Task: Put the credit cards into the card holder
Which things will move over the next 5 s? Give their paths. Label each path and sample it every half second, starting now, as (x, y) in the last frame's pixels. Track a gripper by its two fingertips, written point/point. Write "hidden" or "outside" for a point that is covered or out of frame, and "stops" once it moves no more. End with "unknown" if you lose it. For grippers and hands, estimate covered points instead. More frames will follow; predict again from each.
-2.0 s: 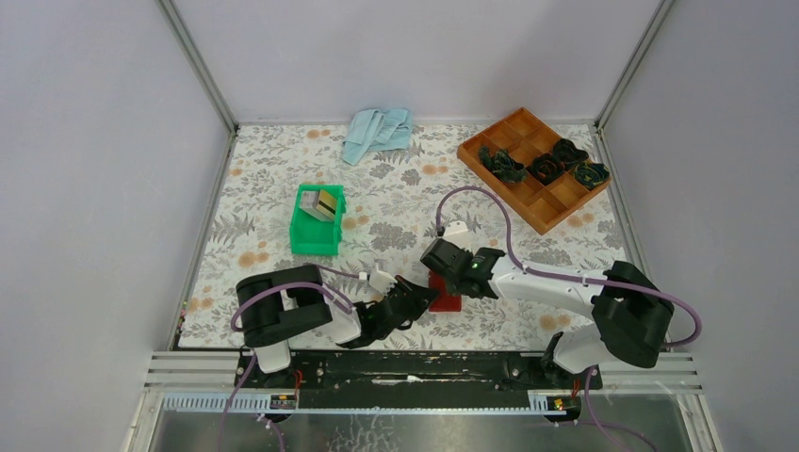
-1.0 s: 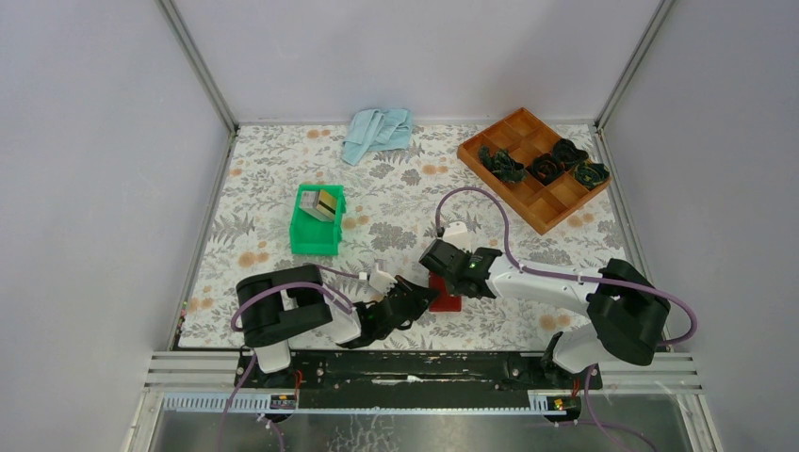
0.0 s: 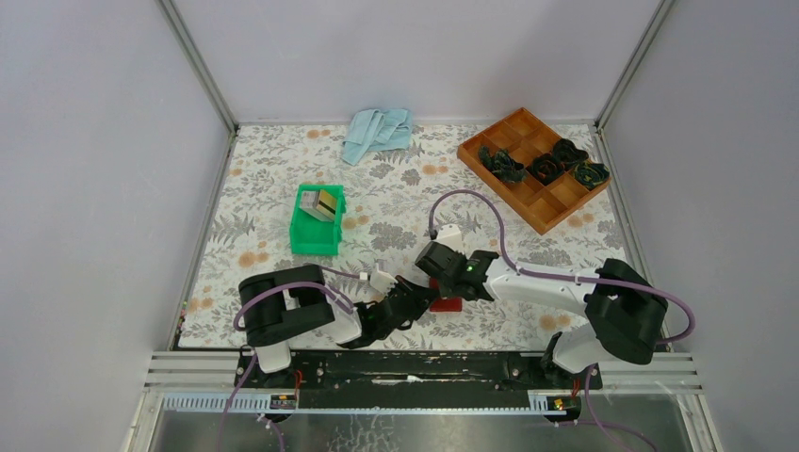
robot's right gripper: (450, 284)/(450, 284) (448, 287)/(448, 287) (448, 288)/(448, 288) (448, 289)/(448, 289) (449, 289)/(449, 289) (446, 289)/(450, 288) (448, 285)/(452, 284) (449, 281)/(454, 280) (453, 279)/(461, 277) (457, 277)/(466, 275) (478, 280)/(484, 280)

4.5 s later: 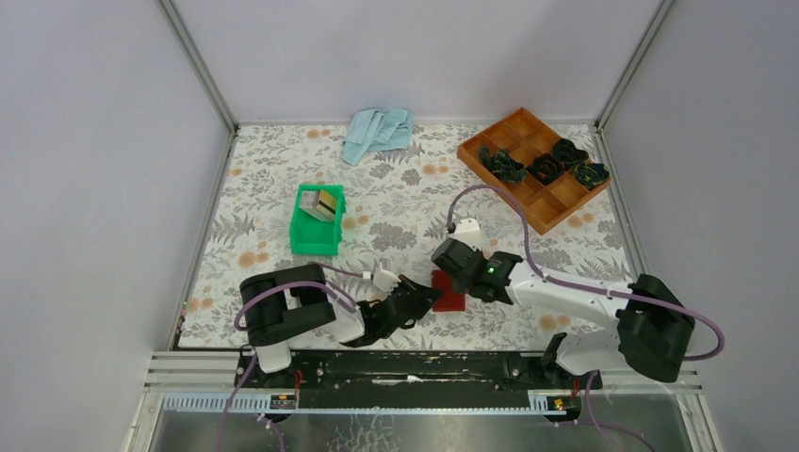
robot's right gripper: (458, 277)/(467, 275) (478, 280)/(484, 281) (471, 283)/(476, 284) (468, 286)/(473, 286) (468, 286)/(473, 287) (467, 281)/(473, 282) (462, 273)/(471, 272) (465, 274)/(475, 273) (458, 273)/(468, 272) (461, 279)/(470, 277) (464, 278)/(469, 277)

